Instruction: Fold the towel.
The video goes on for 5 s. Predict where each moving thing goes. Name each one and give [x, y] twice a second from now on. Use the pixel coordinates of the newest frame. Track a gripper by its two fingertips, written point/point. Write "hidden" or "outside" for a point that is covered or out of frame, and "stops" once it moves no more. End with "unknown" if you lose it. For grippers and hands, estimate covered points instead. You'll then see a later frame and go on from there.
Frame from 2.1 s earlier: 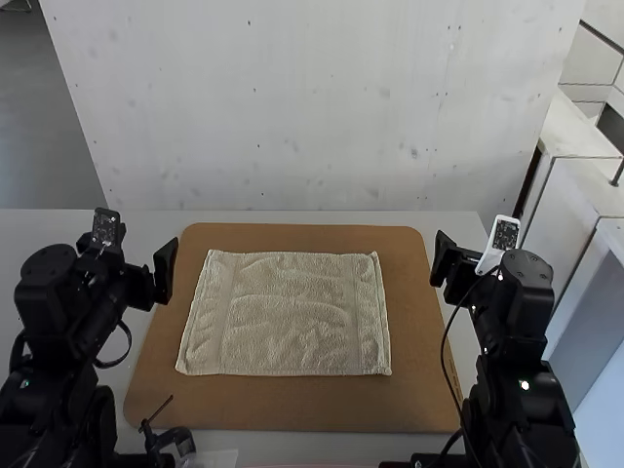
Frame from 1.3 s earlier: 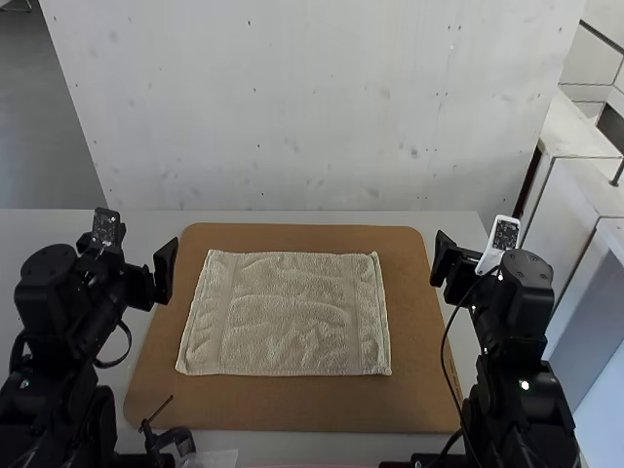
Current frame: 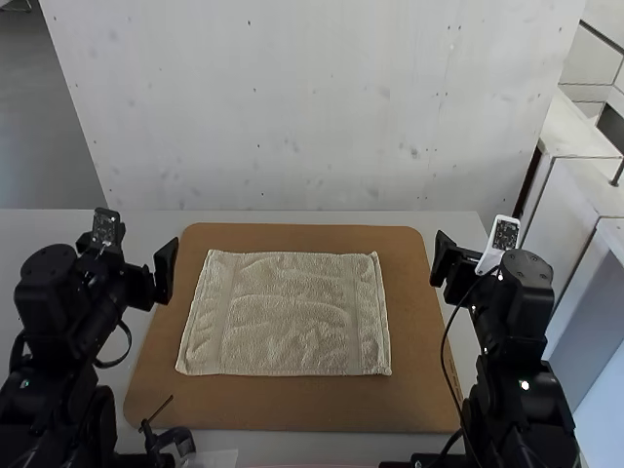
left gripper: [176, 237]/[124, 223] [175, 228]/[120, 214] [157, 164]/[97, 153] [171, 176]/[122, 172] [200, 232]/[171, 235] [205, 246]/[182, 251] [203, 249]/[182, 253] [201, 246]/[178, 250] stops
right gripper: [439, 231]/[497, 244] [435, 228]/[493, 240] [438, 161]/[499, 169] [424, 174]/[478, 184] [407, 225]/[449, 235] [390, 238]/[427, 246] [374, 244]/[408, 250] [367, 257]/[397, 260] [362, 259]/[387, 260] [366, 260]/[382, 261] [370, 261]/[378, 262]

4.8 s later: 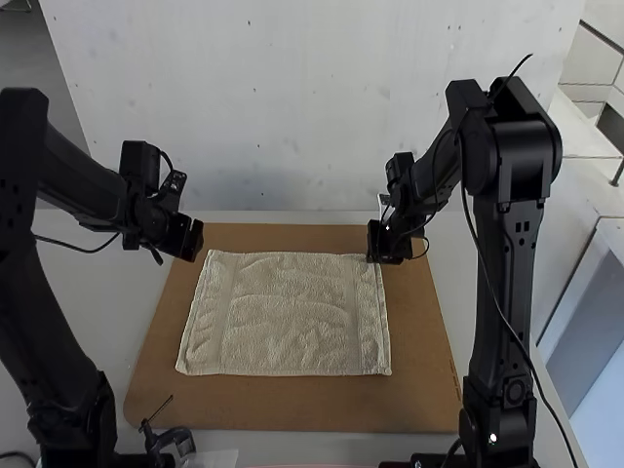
left gripper: [201, 246]/[178, 250] [198, 245]/[176, 250] [210, 250]/[190, 254] [219, 264]/[202, 266] [224, 256]/[206, 257] [220, 256]/[207, 257] [216, 256]/[208, 257] [214, 255]/[209, 257] [217, 255]/[213, 257] [211, 245]/[206, 248] [203, 249]/[198, 252]
right gripper: [369, 260]/[379, 261] [371, 262]/[376, 263] [371, 262]/[376, 264] [371, 262]/[376, 264] [371, 263]/[376, 264] [372, 263]/[377, 265] [372, 263]/[377, 265] [372, 263]/[377, 265] [372, 261]/[377, 263] [373, 252]/[378, 254] [377, 244]/[382, 246]

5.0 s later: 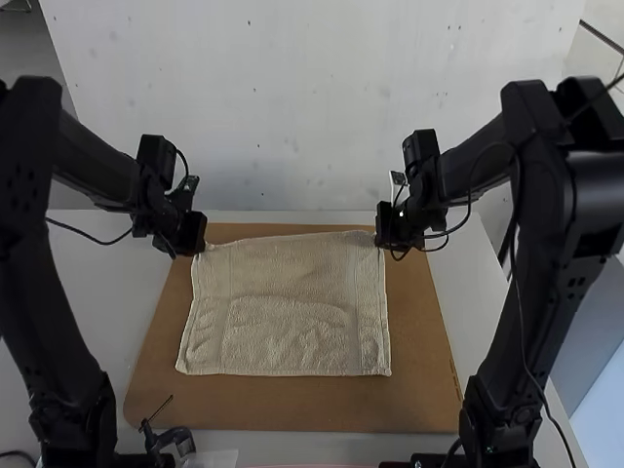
beige towel: [288, 307] [287, 306] [286, 308] [284, 318] [284, 331] [283, 335] [281, 337] [281, 341] stops
left gripper: [203, 249]/[198, 252] [193, 247]/[189, 251] [185, 251]/[180, 254] [183, 267]/[178, 271] [187, 292]/[182, 294] [188, 293]/[183, 295] [188, 291]/[183, 293] [188, 302]/[183, 304] [188, 323]/[184, 324] [197, 320]/[189, 318] [206, 295]/[179, 285]
right gripper: [377, 244]/[382, 246] [382, 245]/[387, 248] [387, 254]/[392, 257] [386, 277]/[391, 281] [383, 301]/[388, 303] [379, 309]/[384, 311] [381, 313]/[386, 315] [381, 320]/[386, 322] [380, 326]/[385, 327] [377, 328]/[388, 327] [369, 319]/[396, 322]

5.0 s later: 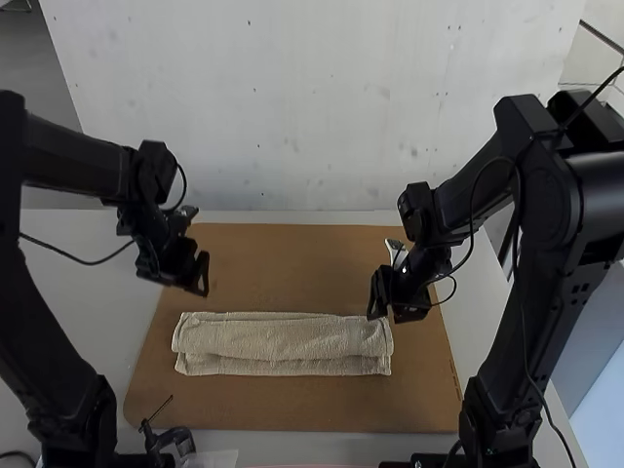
beige towel: [283, 344] [283, 344] [283, 344] [283, 344] [284, 344] [285, 344] [287, 344] [287, 344] [295, 336] [333, 305] [351, 300]
left gripper: [206, 295]/[179, 285] [206, 279]/[179, 271] [206, 263]/[179, 256] [206, 259]/[179, 254] [203, 260]/[177, 254] [202, 262]/[176, 256] [202, 265]/[176, 258] [202, 266]/[176, 259] [202, 265]/[177, 258] [205, 269]/[180, 262] [209, 266]/[184, 260]
right gripper: [369, 319]/[396, 322] [370, 328]/[398, 333] [372, 337]/[399, 344] [372, 341]/[396, 348] [378, 344]/[395, 348] [381, 344]/[392, 345] [382, 343]/[389, 342] [381, 341]/[388, 341] [389, 329]/[396, 329] [422, 287]/[427, 289] [439, 284]/[444, 286]

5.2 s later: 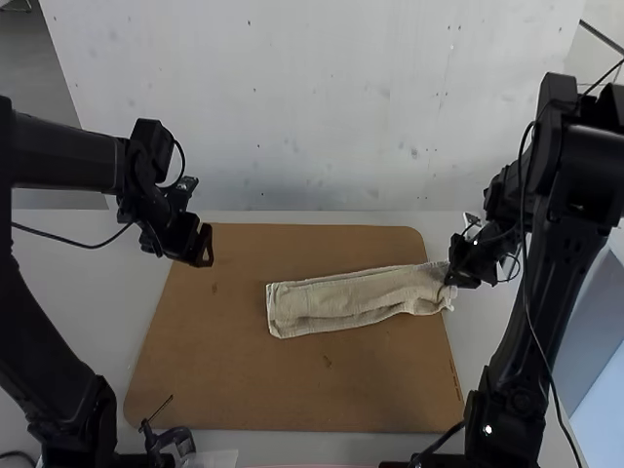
beige towel: [359, 298] [369, 295] [372, 290] [365, 287] [361, 286] [354, 286] [344, 291] [337, 295] [329, 295] stops
left gripper: [211, 265]/[185, 259] [211, 265]/[185, 259] [213, 263]/[186, 258] [210, 271]/[184, 265] [210, 272]/[183, 266] [210, 271]/[183, 266] [209, 270]/[183, 265] [207, 268]/[180, 264] [204, 268]/[177, 265] [204, 273]/[178, 269] [205, 278]/[178, 274]
right gripper: [446, 283]/[450, 285] [457, 280]/[462, 282] [458, 257]/[463, 259] [436, 243]/[441, 244] [420, 236]/[425, 237] [391, 238]/[396, 239] [351, 259]/[356, 259] [324, 278]/[329, 277] [301, 280]/[306, 279] [291, 283]/[305, 283] [280, 279]/[303, 280]

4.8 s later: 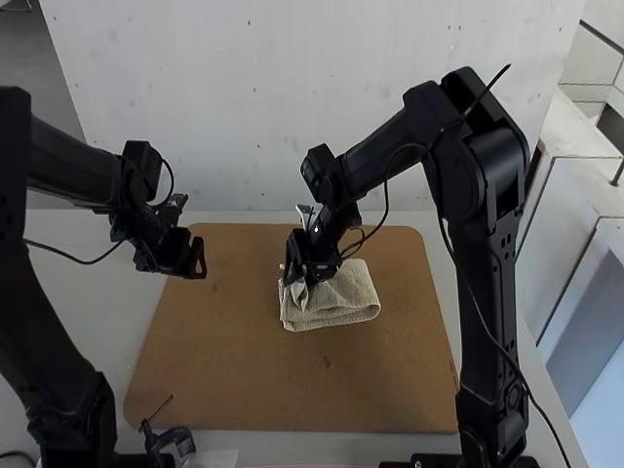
right gripper: [285, 285]/[307, 285] [272, 271]/[297, 274] [265, 262]/[293, 267] [305, 257]/[317, 259] [317, 272]/[322, 272] [308, 296]/[313, 295] [292, 301]/[298, 300] [281, 307]/[290, 306] [280, 302]/[295, 301] [284, 285]/[301, 286] [286, 292]/[301, 293]

